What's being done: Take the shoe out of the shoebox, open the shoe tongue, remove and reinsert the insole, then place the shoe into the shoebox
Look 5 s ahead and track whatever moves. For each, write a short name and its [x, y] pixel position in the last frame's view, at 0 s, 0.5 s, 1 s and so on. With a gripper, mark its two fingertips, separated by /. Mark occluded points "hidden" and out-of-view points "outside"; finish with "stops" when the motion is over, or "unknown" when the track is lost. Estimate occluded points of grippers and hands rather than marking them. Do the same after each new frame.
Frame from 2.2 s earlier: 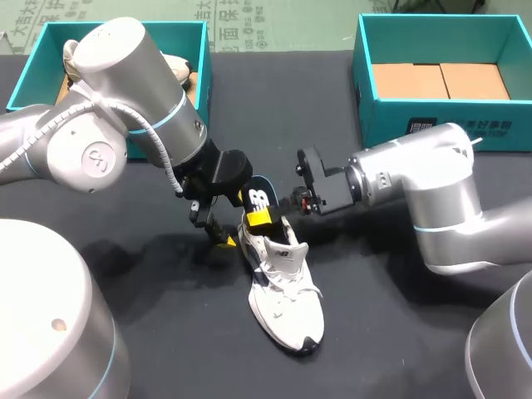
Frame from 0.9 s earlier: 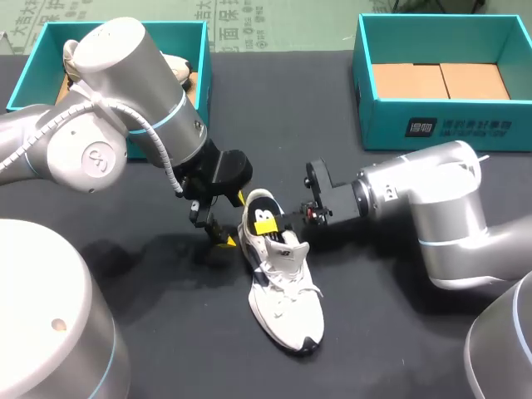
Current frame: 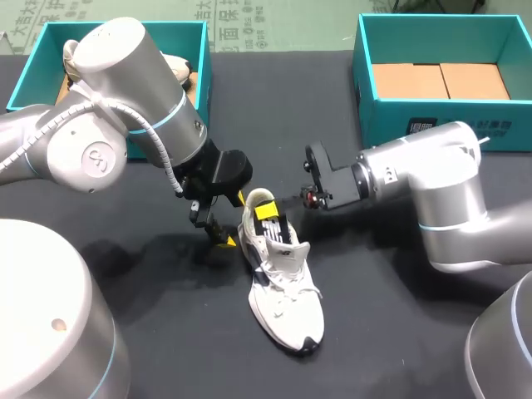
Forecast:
robot's left gripper: [239, 207]/[232, 243] [239, 207]/[232, 243] [239, 207]/[232, 243] [239, 207]/[232, 243] [240, 206]/[232, 242] [232, 200]/[224, 237] [209, 192]/[197, 230] [186, 183]/[164, 219] [153, 167]/[125, 201] [152, 165]/[122, 199] [132, 150]/[96, 181]
robot's right gripper: [257, 212]/[257, 212] [256, 229]/[256, 228] [250, 216]/[250, 214] [253, 225]/[253, 225] [249, 226]/[250, 223] [253, 210]/[254, 207] [271, 192]/[274, 189] [296, 161]/[302, 161] [298, 154]/[299, 154] [294, 161]/[296, 161] [261, 189]/[262, 189]

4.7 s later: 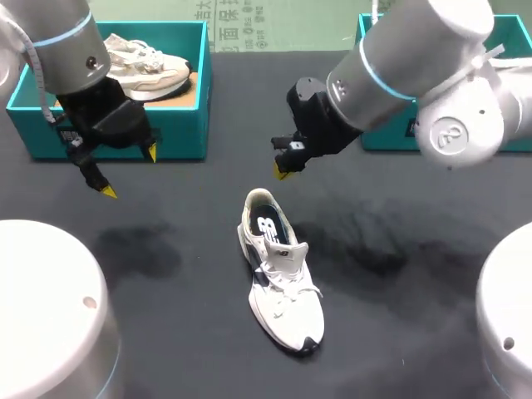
robot's left gripper: [149, 161]/[115, 193] [131, 150]/[95, 181] stops
robot's right gripper: [276, 173]/[277, 173] [259, 190]/[261, 190] [252, 208]/[254, 207] [265, 214]/[266, 213] [272, 225]/[273, 225] [272, 238]/[273, 238] [280, 236]/[282, 236] [276, 251]/[277, 250] [271, 239]/[273, 238] [270, 246]/[271, 245] [262, 237]/[263, 237]

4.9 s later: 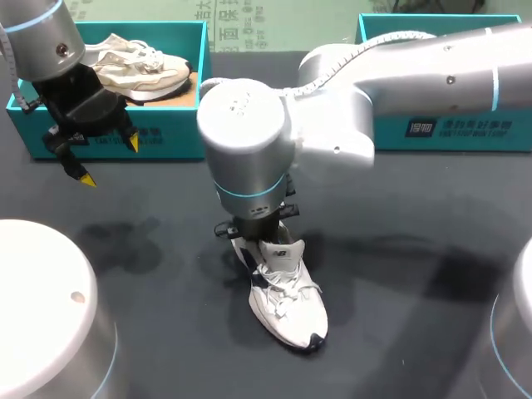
robot's right gripper: [259, 244]/[260, 243] [263, 228]/[264, 227] [256, 233]/[257, 232] [262, 248]/[263, 248] [261, 242]/[271, 238] [250, 251]/[286, 240] [250, 256]/[294, 243] [250, 258]/[295, 245] [254, 264]/[300, 253] [258, 265]/[306, 254] [261, 271]/[309, 252]

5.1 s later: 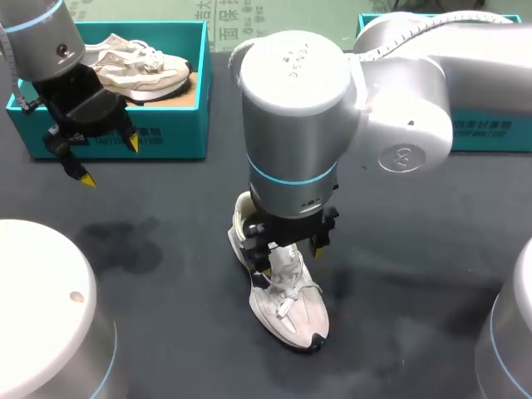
robot's right gripper: [267, 270]/[310, 252] [282, 252]/[302, 241] [269, 250]/[290, 239] [258, 245]/[277, 235] [260, 248]/[279, 237] [270, 249]/[284, 241] [276, 243]/[288, 234] [294, 229]/[302, 210] [301, 229]/[300, 189] [276, 214]/[263, 173] [253, 211]/[238, 173]

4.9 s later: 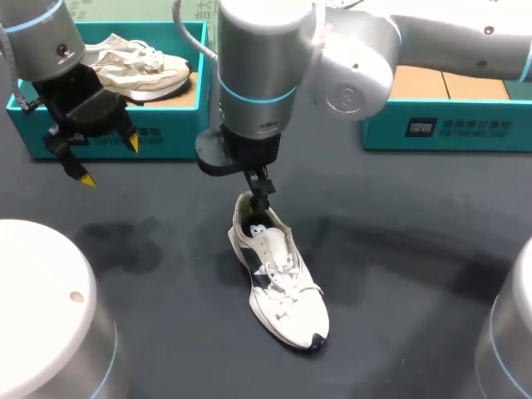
white sneaker: [278, 275] [278, 275] [278, 275] [278, 275] [280, 273] [286, 263] [325, 210] [351, 179] [379, 140] [411, 101] [440, 71]
black insole with white logo: [278, 277] [278, 277] [278, 277] [278, 277] [280, 274] [286, 265] hidden hidden hidden hidden hidden
robot's right gripper: [256, 210]/[240, 171] [249, 214]/[235, 177] [253, 218]/[240, 182] [254, 218]/[244, 190] [253, 214]/[250, 206] [264, 200]/[262, 192] [307, 143]/[306, 134] [328, 124]/[326, 116] [360, 77]/[360, 67] [404, 31]/[403, 22] [412, 23]/[411, 14]

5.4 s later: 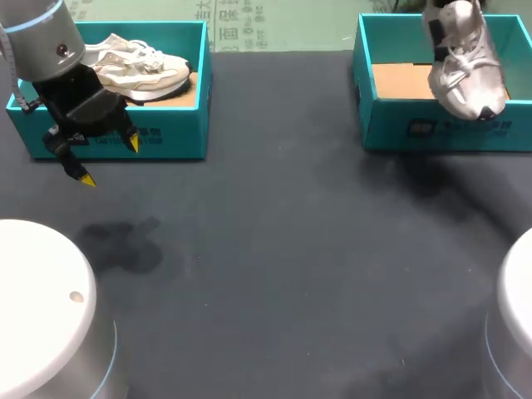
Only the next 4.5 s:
white sneaker: [464, 47] [496, 31] [498, 30] [478, 24] [469, 16] [465, 16] [462, 36] [460, 50] [456, 62] [452, 76]
robot's right gripper: outside outside outside outside outside outside outside outside [530, 59]/outside [518, 76]/[528, 76]

